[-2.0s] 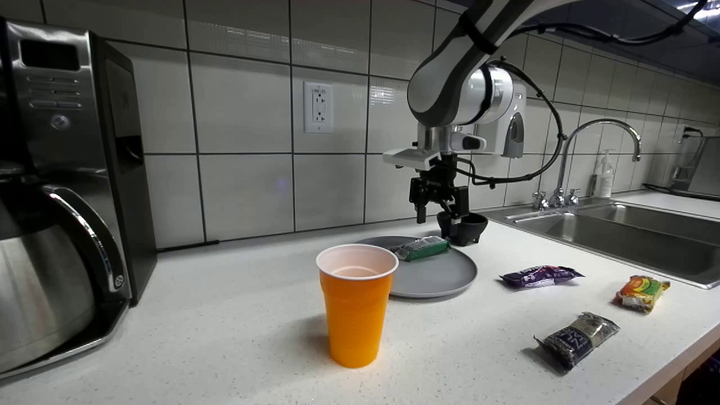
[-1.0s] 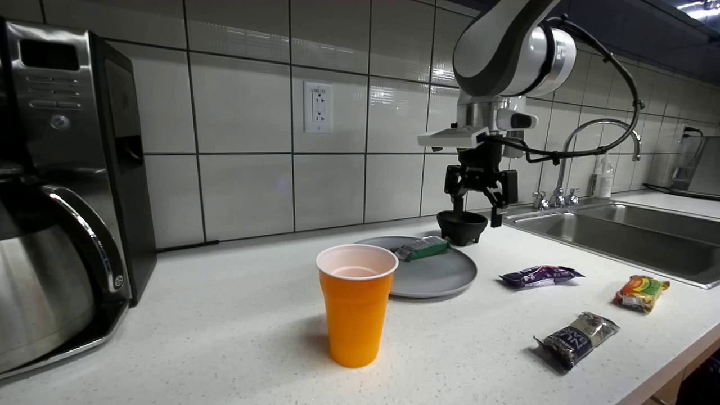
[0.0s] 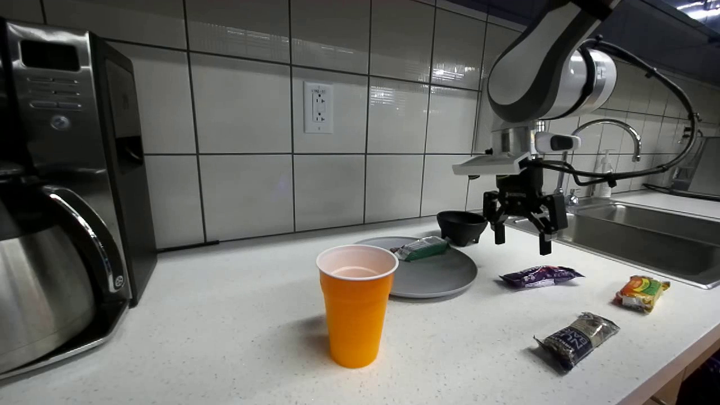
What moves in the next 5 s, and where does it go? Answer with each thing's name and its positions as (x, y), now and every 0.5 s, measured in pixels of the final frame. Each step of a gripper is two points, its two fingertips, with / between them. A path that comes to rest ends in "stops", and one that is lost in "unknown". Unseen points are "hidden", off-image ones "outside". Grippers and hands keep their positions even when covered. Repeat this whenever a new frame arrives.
purple snack bar: (541, 276) (541, 276) (541, 276) (541, 276) (541, 276) (541, 276) (541, 276) (535, 274) (528, 265) (514, 249) (491, 242)
gripper: (545, 253)/(501, 244) (556, 259)/(510, 251) (556, 260)/(510, 251) (557, 264)/(511, 255) (556, 271)/(511, 260) (558, 278)/(513, 266) (554, 281)/(516, 270) (538, 280)/(525, 276) (532, 271)/(524, 269) (517, 254)/(509, 251) (492, 247)/(485, 244)

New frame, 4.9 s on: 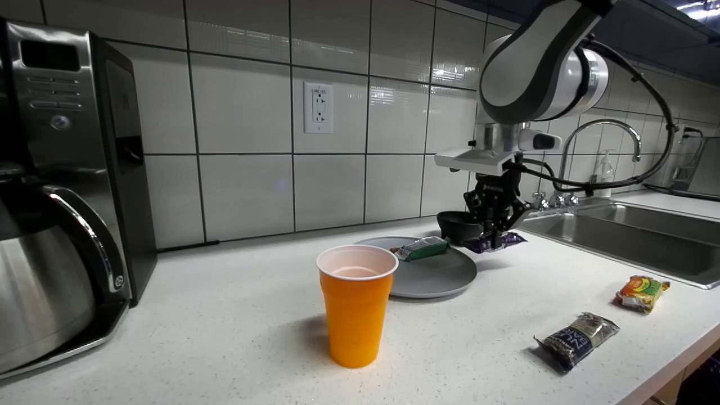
purple snack bar: (495, 242) (466, 243) (439, 251) stops
gripper: (496, 247)/(488, 244) (468, 248)/(461, 246) (443, 255)/(437, 252) (438, 257)/(429, 253) (441, 249)/(412, 238) (460, 238)/(421, 225) (473, 239)/(431, 225) (473, 239)/(430, 226) (473, 235)/(430, 221) (497, 234)/(452, 219) (540, 239)/(491, 224)

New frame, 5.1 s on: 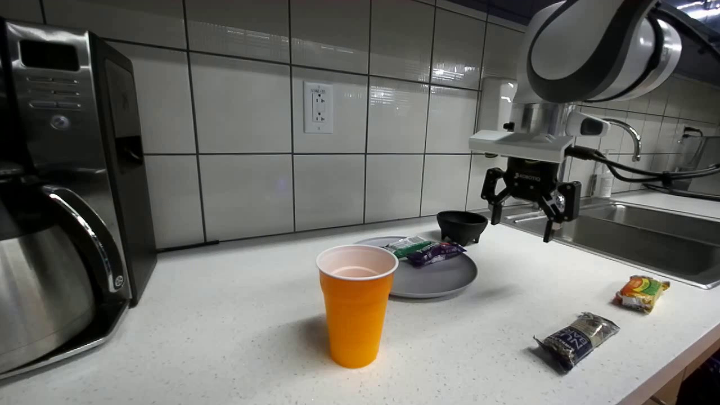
gripper: (545, 240)/(496, 225) (587, 244)/(533, 228) (629, 251)/(569, 234) (658, 262)/(595, 244) (676, 277)/(607, 258) (694, 292)/(622, 274) (695, 301)/(623, 282) (682, 299)/(613, 280) (678, 301)/(610, 282) stops

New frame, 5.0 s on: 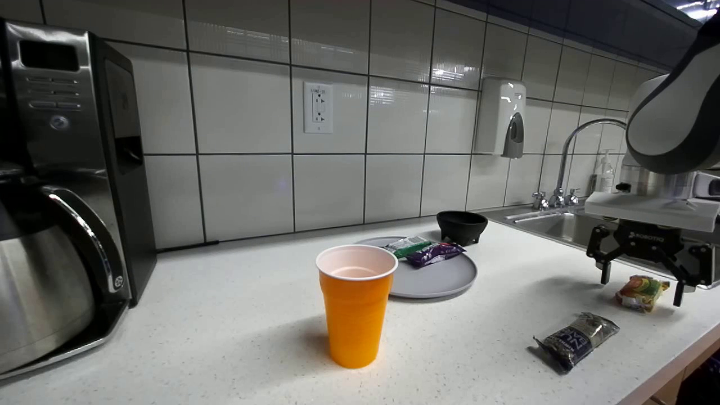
yellow snack packet: (641, 292) (632, 291) (628, 290) (605, 278) (576, 263) (548, 254) (512, 249) (474, 244) (453, 246) (445, 255) (442, 261)
gripper: (676, 303)/(608, 284) (654, 301)/(615, 290) (645, 298)/(616, 290) (624, 291)/(596, 283) (590, 271)/(565, 264) (562, 261)/(538, 254) (523, 259)/(502, 253) (483, 254)/(463, 248) (459, 254)/(440, 248) (451, 263)/(433, 257) (457, 268)/(430, 259)

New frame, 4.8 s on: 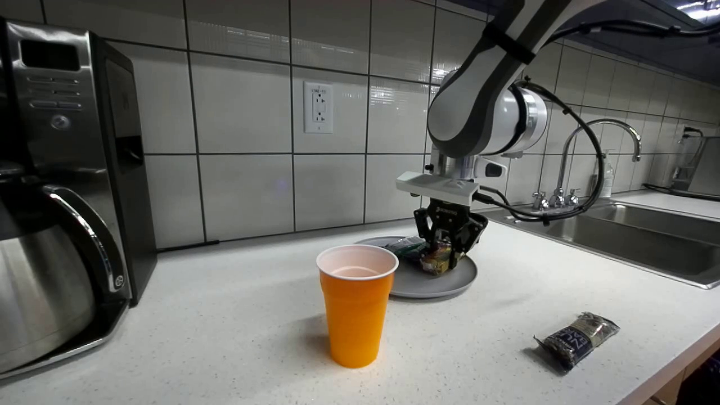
gripper: (452, 267)/(433, 261) (463, 265)/(424, 253) (461, 249)/(420, 236) (479, 245)/(433, 232) (509, 250)/(456, 238) (523, 255)/(467, 243) (523, 255)/(467, 243) (524, 257)/(468, 245) (520, 262)/(463, 248) (529, 269)/(468, 254) (558, 282)/(491, 264)

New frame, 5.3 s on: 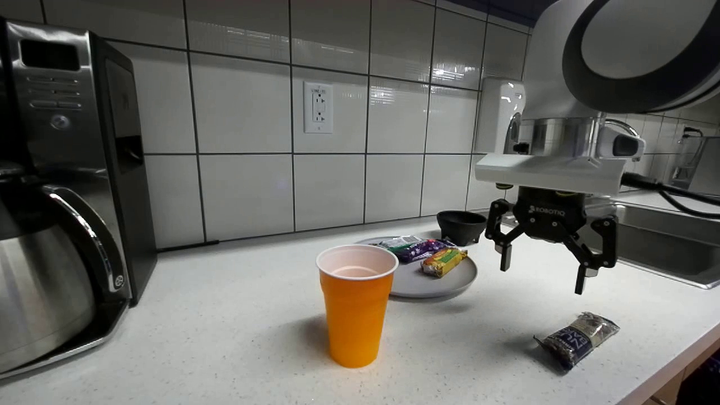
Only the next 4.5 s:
navy and silver snack bar: (577, 340) (577, 340) (577, 340) (577, 340) (577, 340) (576, 339) (572, 336) (568, 333) (549, 312) (520, 278)
gripper: (576, 289)/(507, 270) (594, 303)/(521, 283) (608, 318)/(531, 297) (617, 336)/(537, 312) (617, 344)/(537, 320) (612, 342)/(535, 317) (588, 341)/(551, 329) (581, 339)/(556, 331) (560, 311)/(537, 303) (528, 279)/(508, 271)

